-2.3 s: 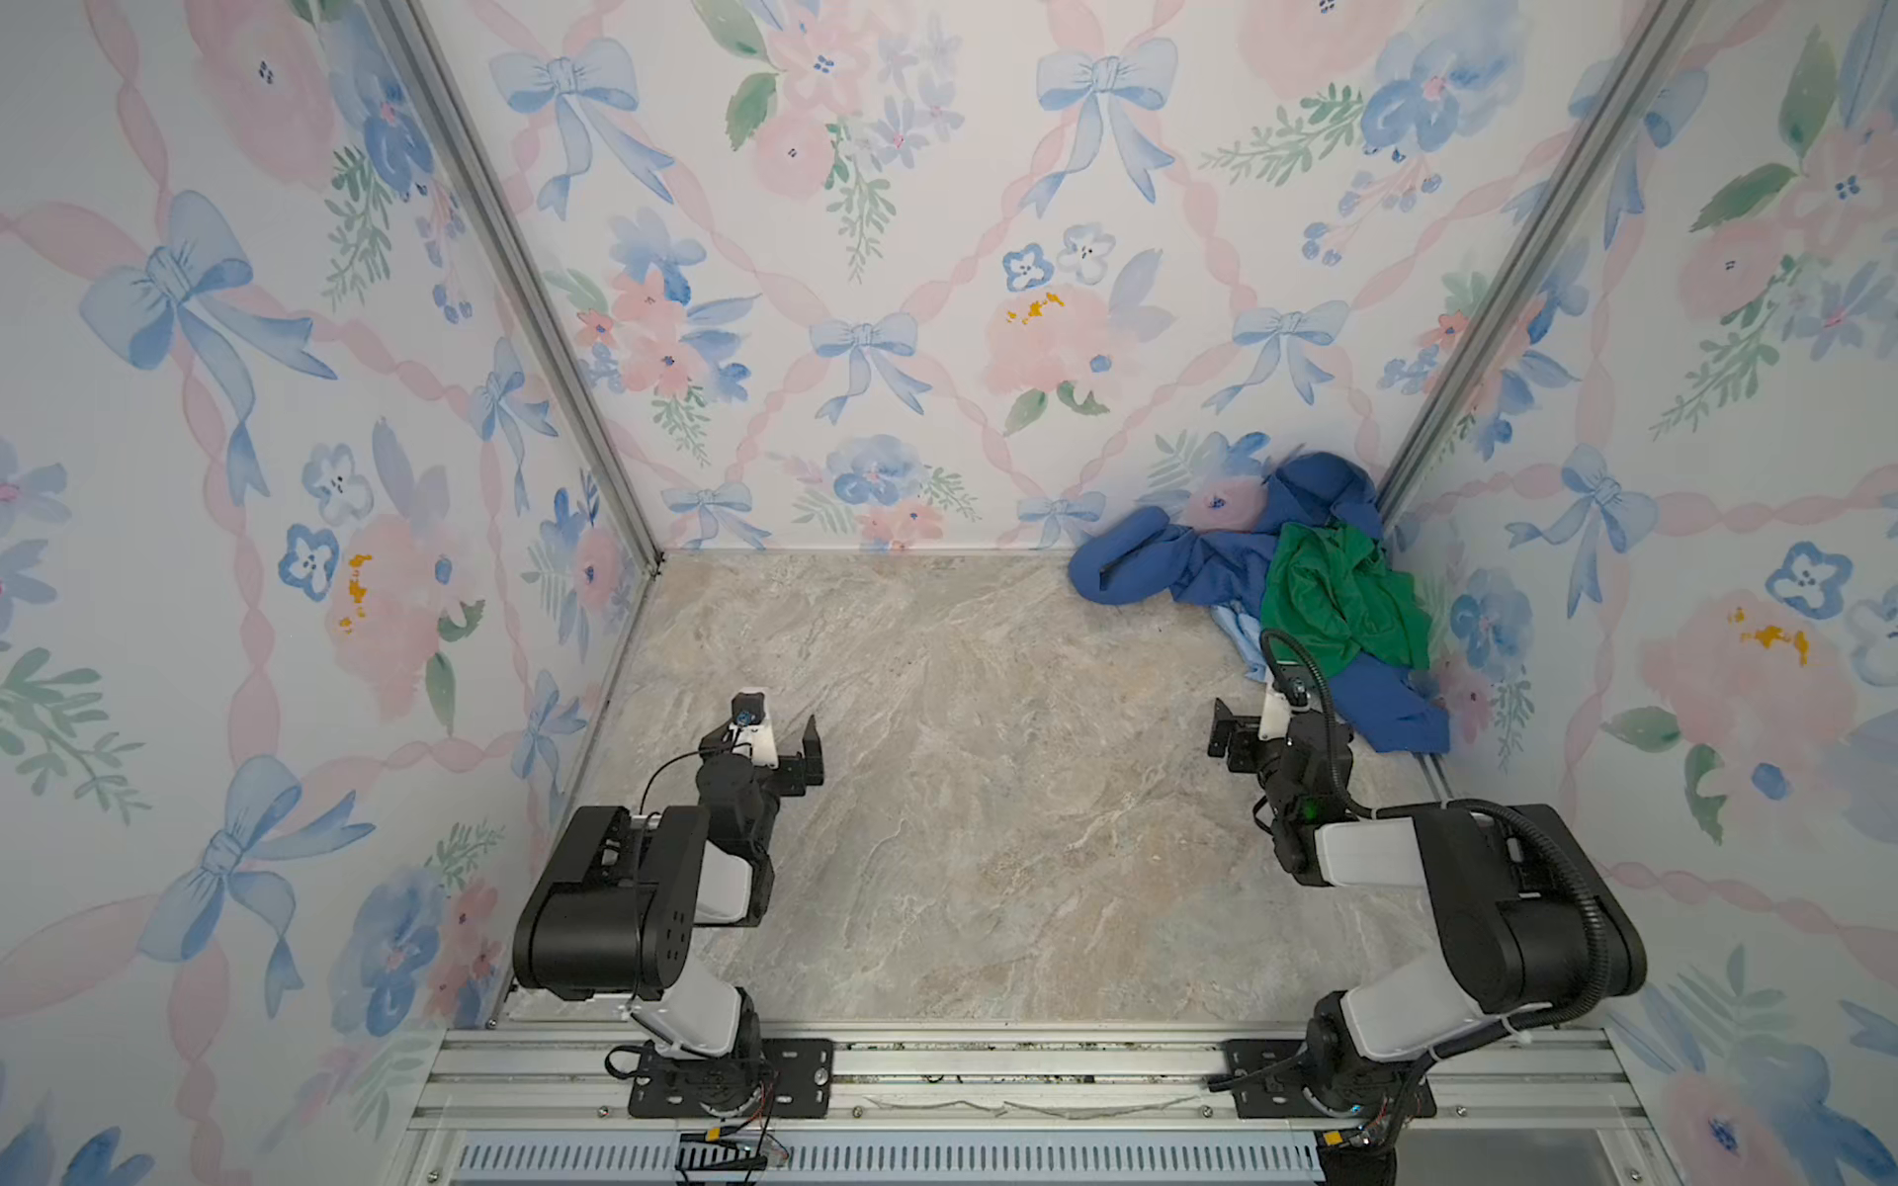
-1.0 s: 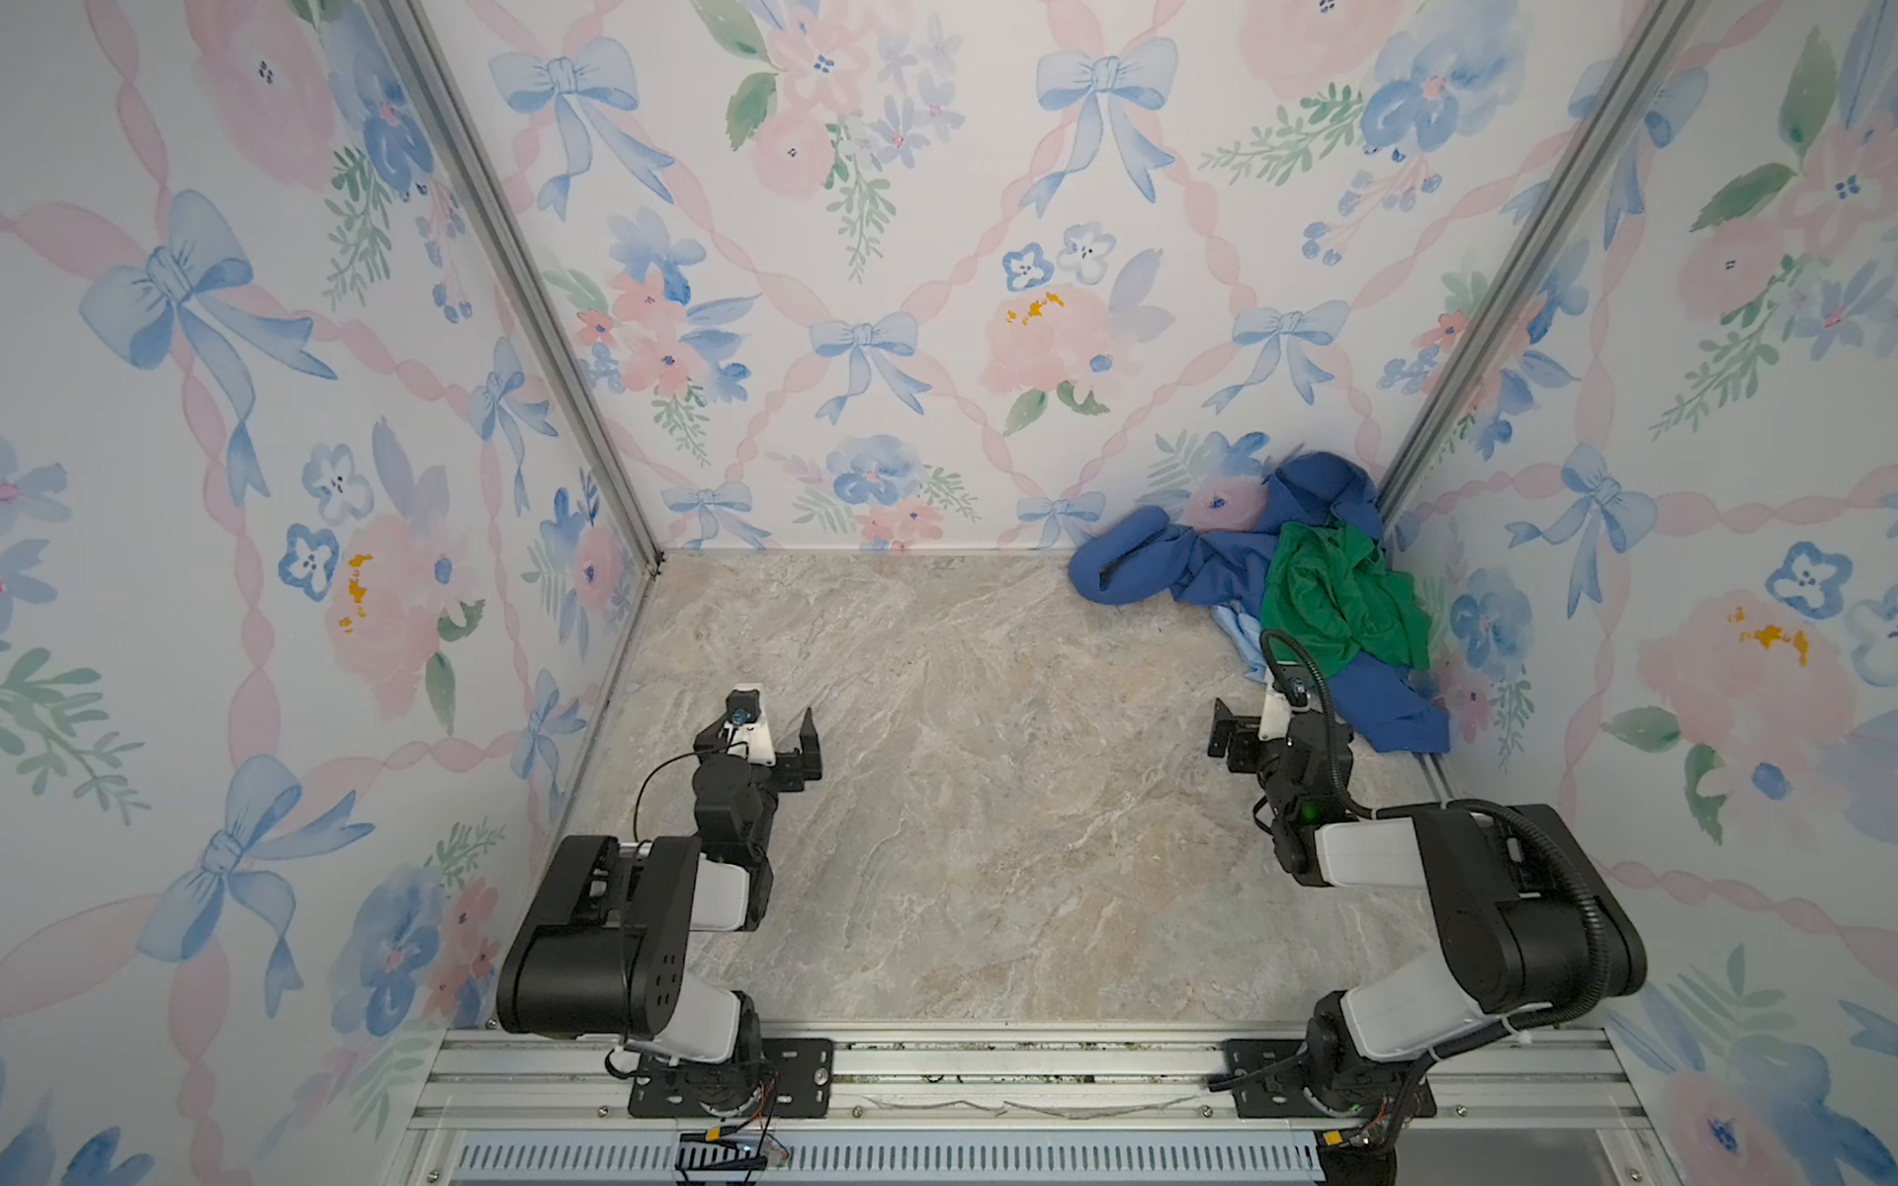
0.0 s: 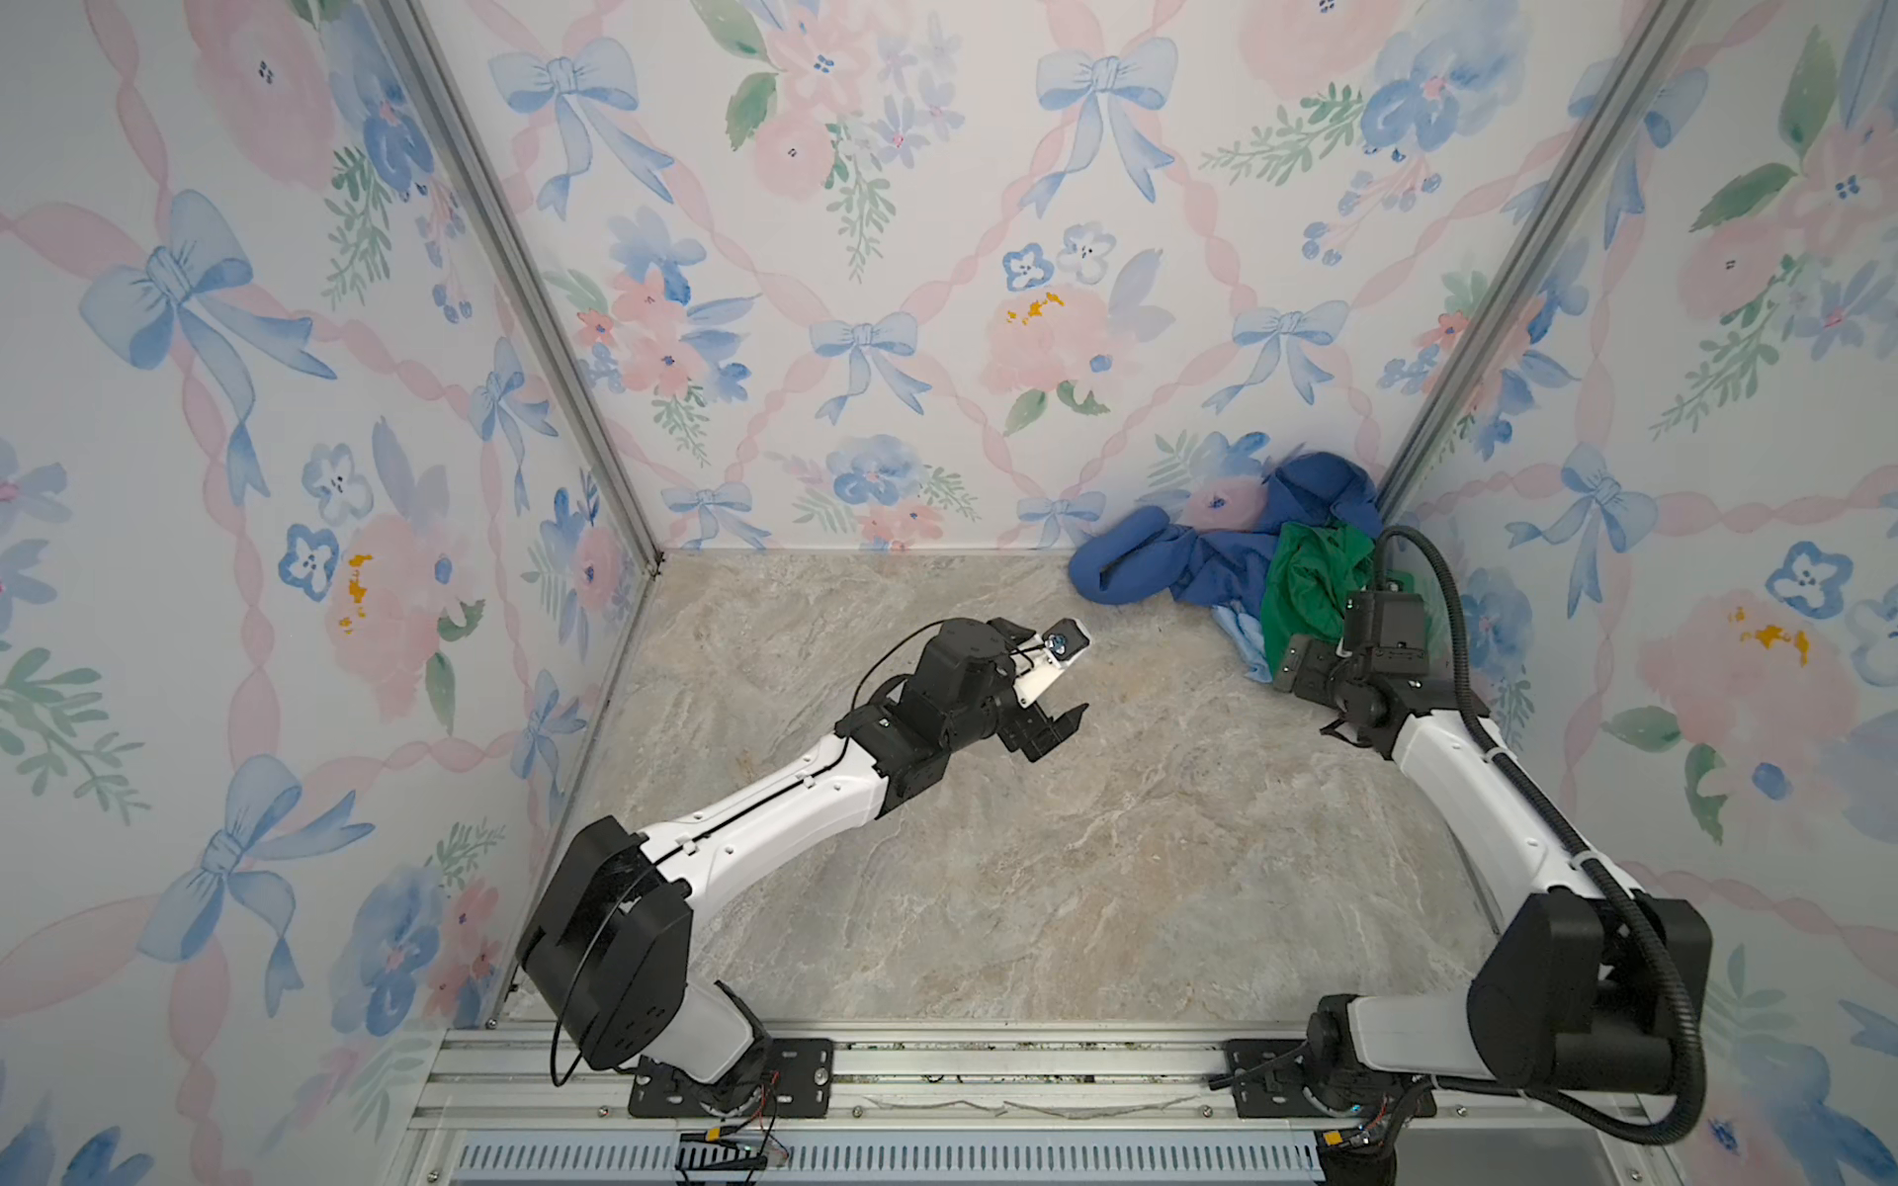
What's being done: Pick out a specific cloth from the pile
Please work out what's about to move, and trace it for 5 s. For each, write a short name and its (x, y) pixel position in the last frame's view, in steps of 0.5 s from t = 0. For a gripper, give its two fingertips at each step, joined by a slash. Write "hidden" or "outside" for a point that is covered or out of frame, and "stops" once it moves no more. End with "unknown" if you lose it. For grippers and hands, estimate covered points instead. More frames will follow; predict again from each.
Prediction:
light blue shirt: (1269, 623) (1269, 623) (1269, 623) (1269, 623) (1269, 617) (1201, 551) (1088, 554) (1012, 671) (1001, 703) stops
dark blue cloth: (1278, 578) (1278, 578) (1278, 578) (1278, 578) (1278, 576) (1251, 593) (1221, 611) stops
green cloth: (1341, 602) (1341, 602) (1341, 602) (1341, 602) (1342, 600) (1342, 621) (1342, 642) stops
robot's left gripper: (1036, 639)/(1083, 705) (1041, 661)/(1090, 725) (1041, 661)/(1090, 725) (1042, 676)/(1089, 739) (1046, 677)/(1092, 740) (1051, 676)/(1098, 740) (1010, 627)/(1067, 689) (943, 662)/(1011, 710) (950, 712)/(1003, 732) (951, 712)/(1011, 730) (975, 732)/(980, 734)
robot's right gripper: (1290, 659)/(1370, 681) (1226, 658)/(1262, 653) (1226, 631)/(1259, 621) (1225, 638)/(1251, 629) (1249, 636)/(1251, 635) (1313, 414)/(1316, 414) (1177, 292)/(1181, 291) (1099, 647)/(1174, 644) (1192, 767)/(1276, 775) (1129, 834)/(1207, 826) (1090, 841)/(1166, 821)

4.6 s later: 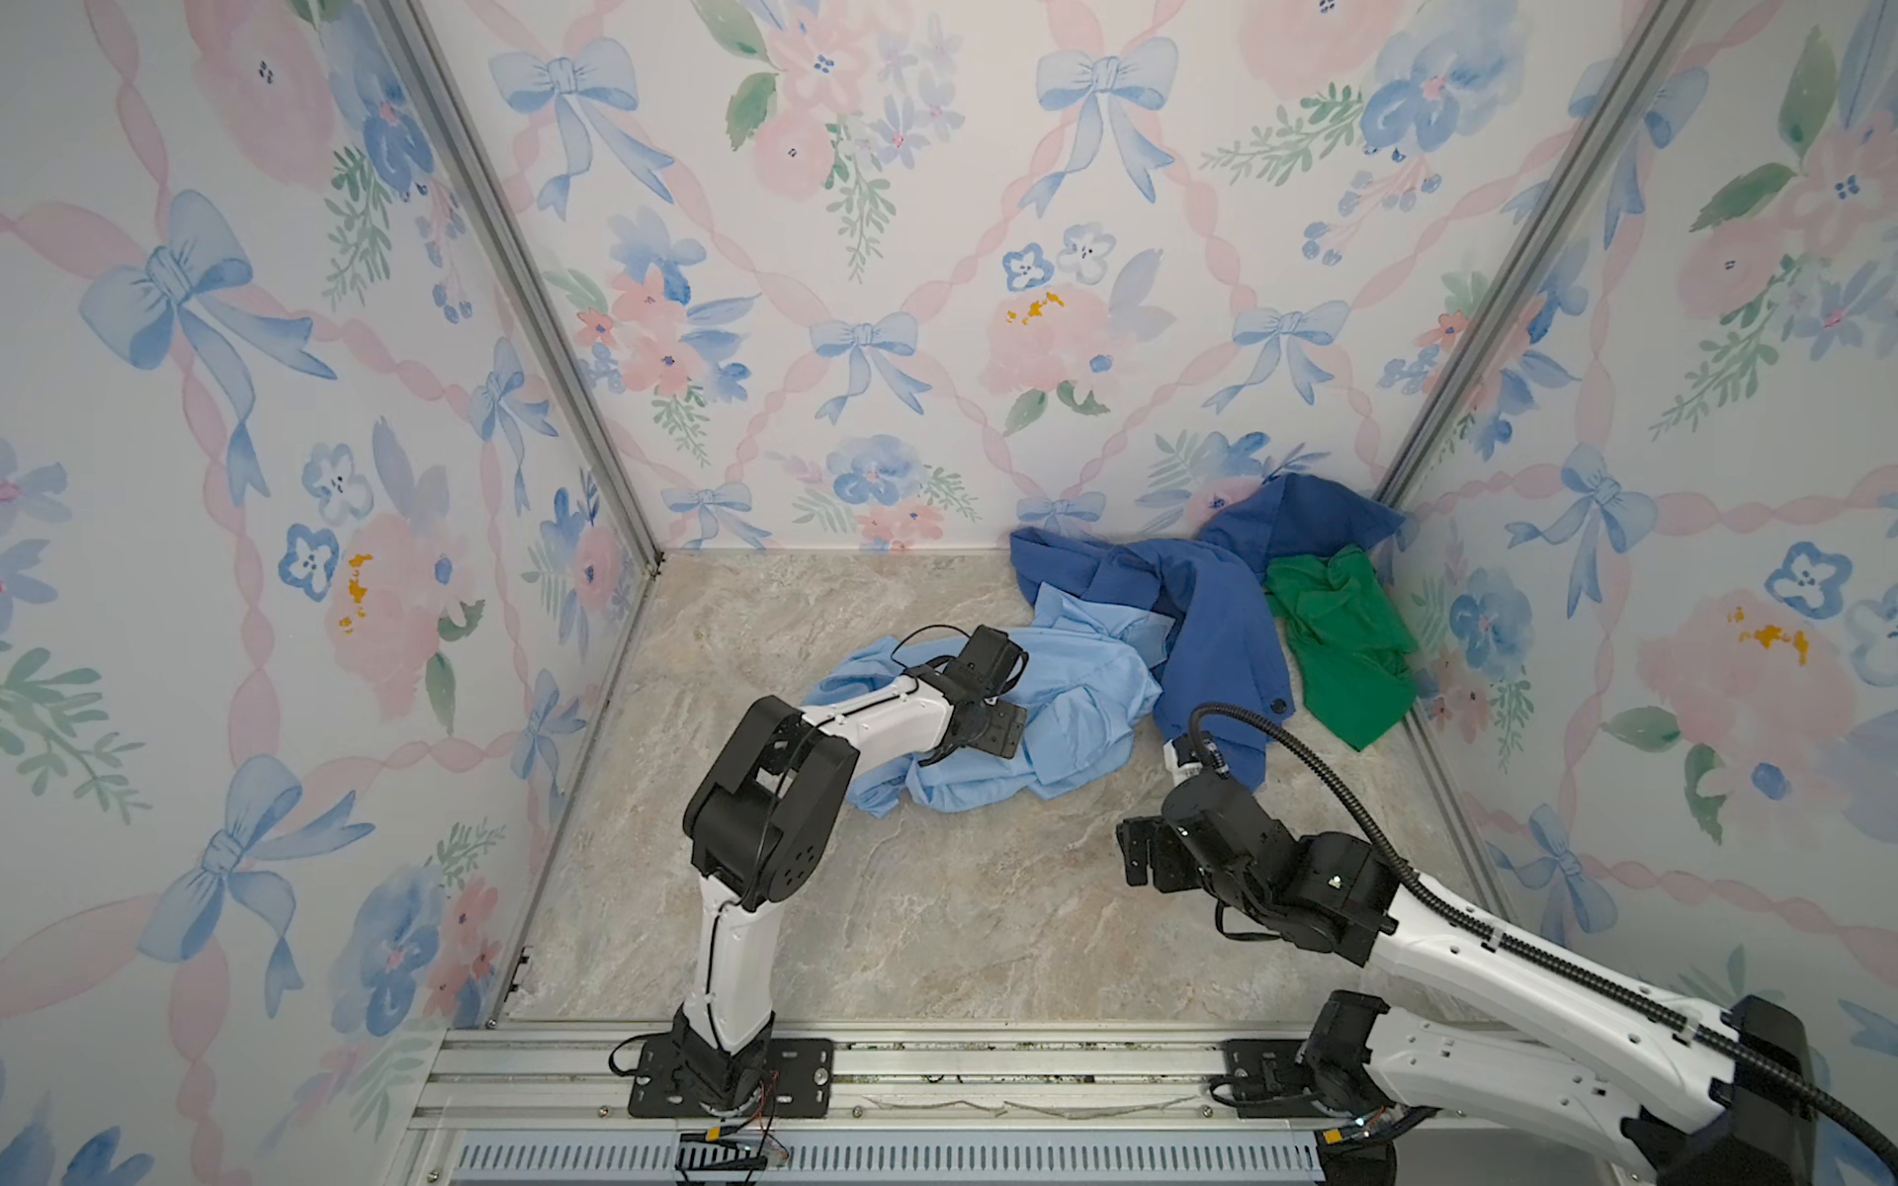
light blue shirt: (1005, 706) (1008, 709) (973, 590) (760, 609) (799, 650) (893, 657) (868, 680) (863, 687) (877, 688) (876, 676) (845, 671)
robot's left gripper: (953, 716)/(1009, 733) (973, 733)/(974, 733) (879, 503)/(880, 503) (698, 470)/(699, 470) (876, 528)/(877, 529) (793, 614)/(796, 614) (781, 679)/(845, 669) (828, 684)/(885, 726) (826, 658)/(876, 699) (845, 673)/(872, 688) (826, 678)/(828, 679)
robot's right gripper: (1117, 832)/(1195, 821) (1088, 838)/(1163, 818) (1106, 814)/(1184, 799) (1121, 808)/(1202, 794) (1119, 811)/(1199, 797) (1125, 811)/(1206, 797) (1124, 811)/(1205, 797) (1122, 813)/(1202, 800) (1132, 812)/(1213, 800) (1146, 818)/(1227, 807) (1155, 819)/(1236, 809)

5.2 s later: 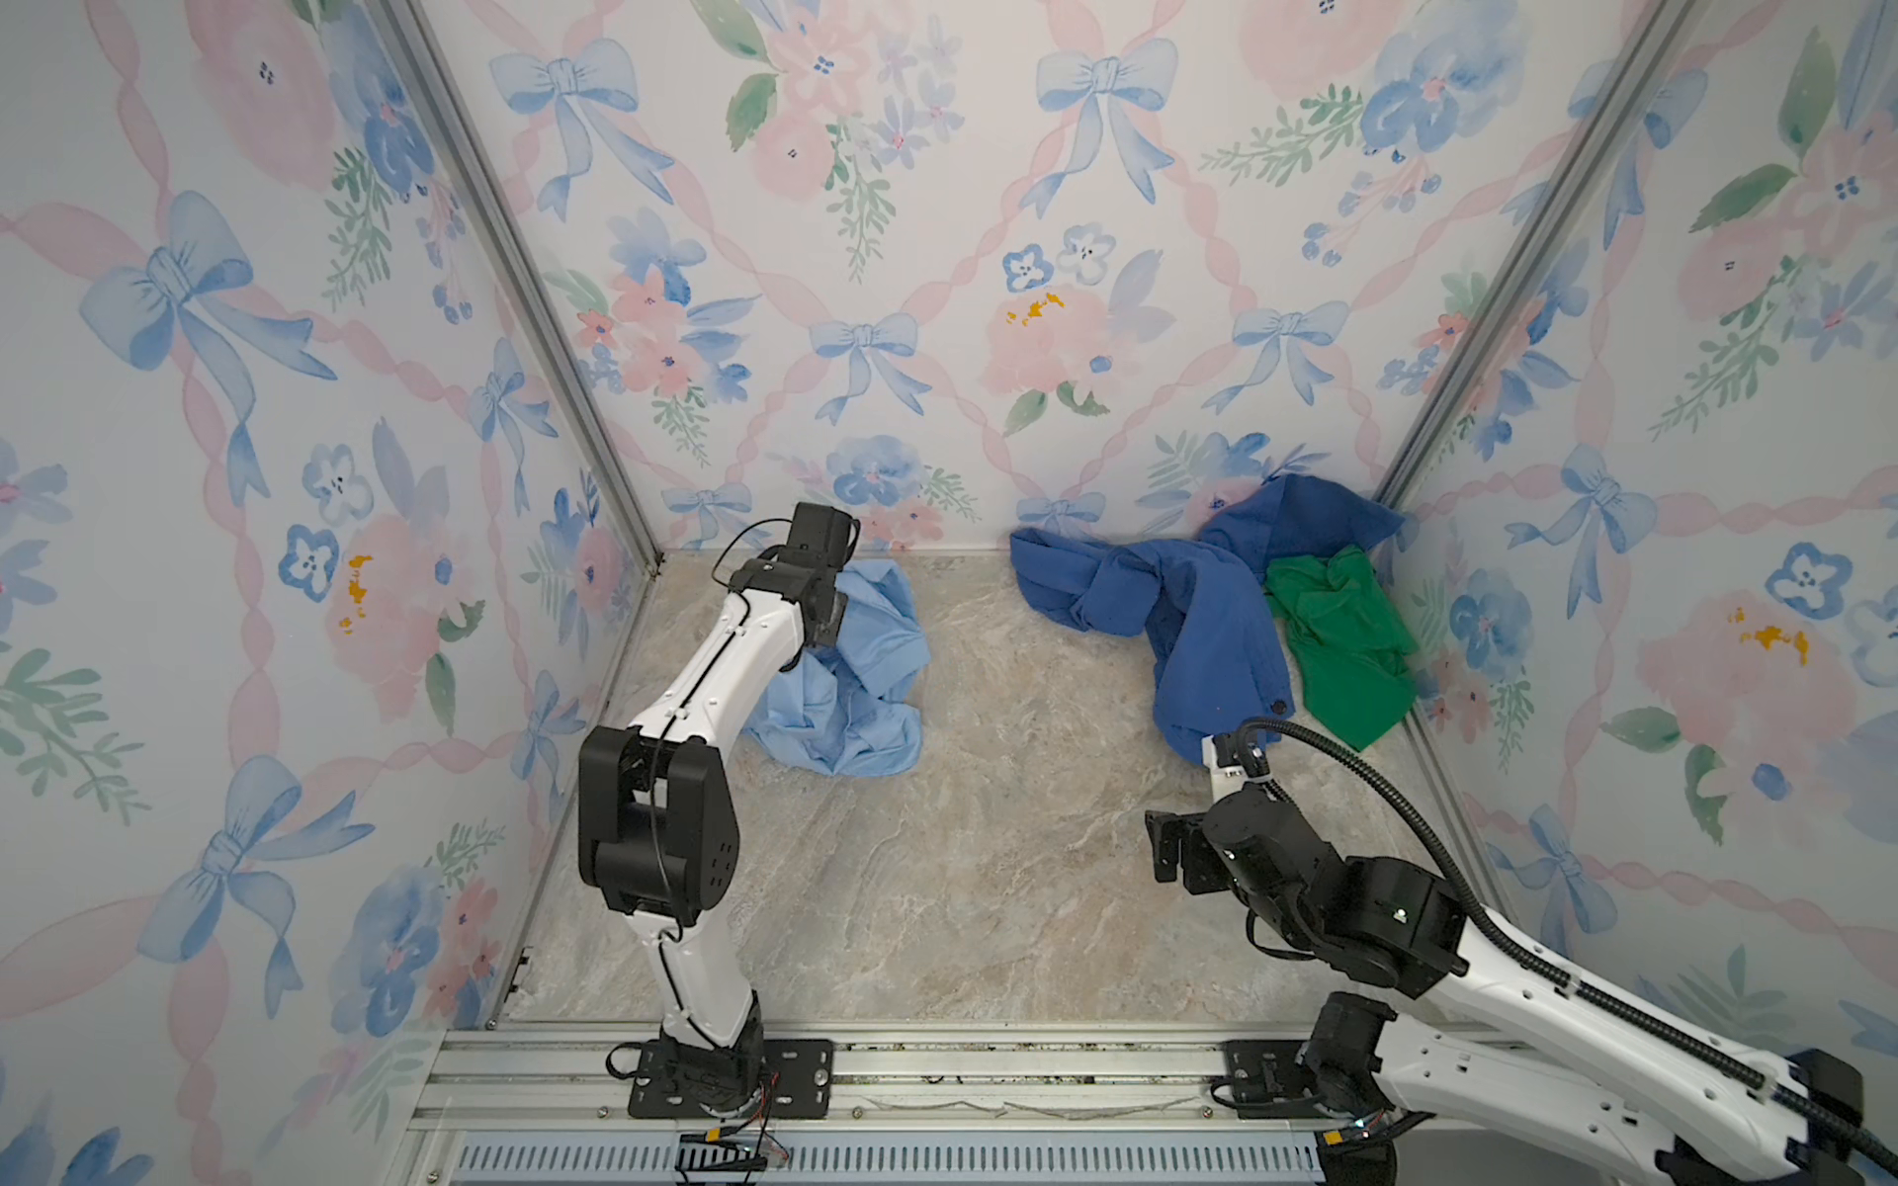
light blue shirt: (827, 670) (806, 666) (796, 684) (804, 694) (816, 685) (822, 683) (811, 672) (741, 667) (698, 647) (738, 681) (757, 703)
robot's left gripper: (790, 615)/(792, 616) (727, 571)/(729, 571) (791, 661)/(793, 662) (795, 625)/(866, 633) (743, 717)/(800, 672) (784, 704)/(831, 661) (801, 681)/(802, 681) (697, 624)/(697, 623) (748, 583)/(749, 583) (807, 653)/(807, 653) (799, 685)/(830, 669)

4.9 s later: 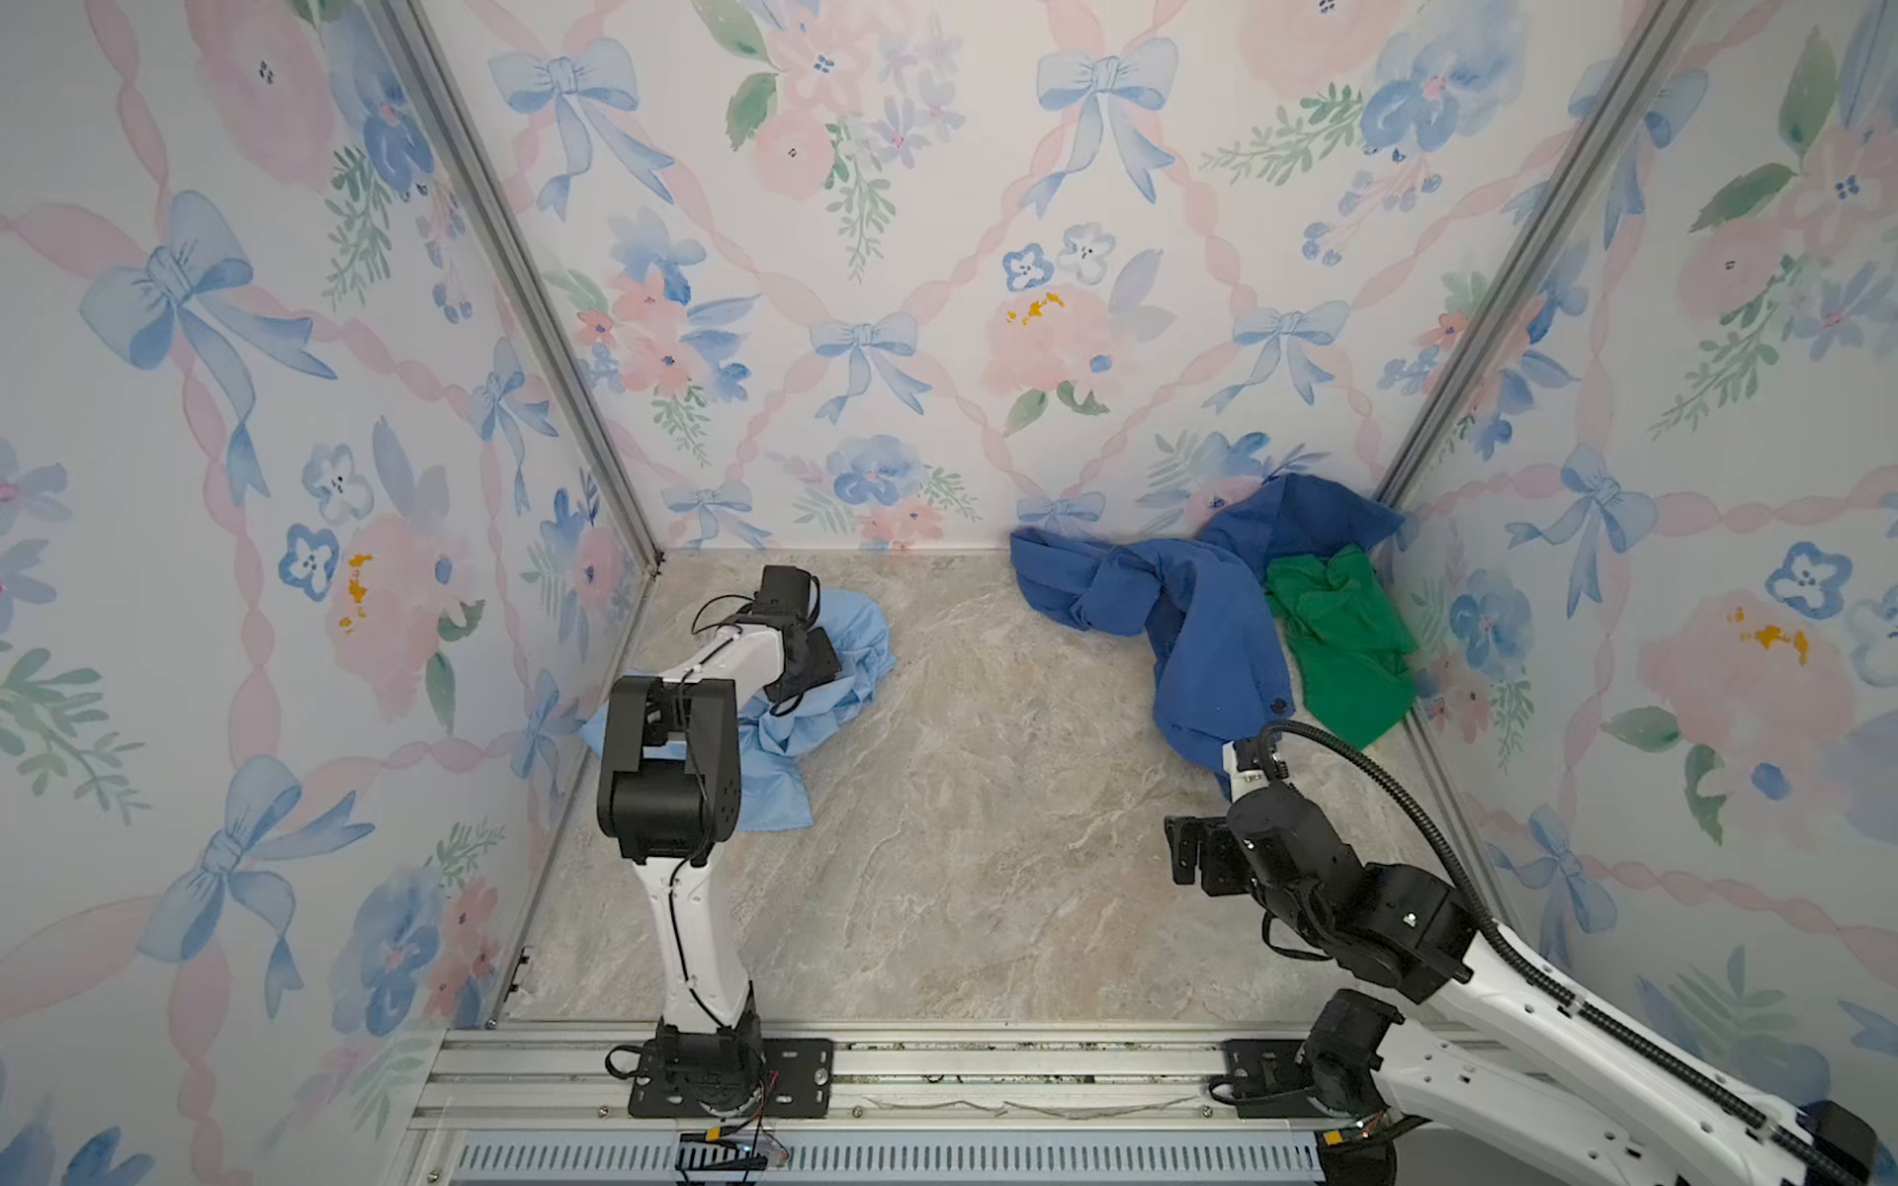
light blue shirt: (756, 703) (759, 702) (760, 699) (765, 691) (801, 661) (879, 633) (880, 632) (774, 658) (789, 655) stops
robot's left gripper: (807, 680)/(823, 671) (737, 644)/(796, 618) (664, 810)/(704, 759) (670, 778)/(671, 777) (731, 605)/(732, 605) (887, 594)/(888, 594) (871, 650)/(872, 650) (714, 654)/(715, 654) (809, 660)/(818, 662) (788, 616)/(853, 626) (762, 672)/(834, 667)
robot's right gripper: (1167, 823)/(1247, 816) (1177, 820)/(1258, 816) (1153, 822)/(1230, 814) (1155, 820)/(1233, 812) (1154, 822)/(1231, 814) (1166, 829)/(1244, 821) (1173, 833)/(1253, 826) (1166, 829)/(1245, 823) (1162, 824)/(1241, 818) (1181, 804)/(1262, 802) (1212, 762)/(1294, 770)

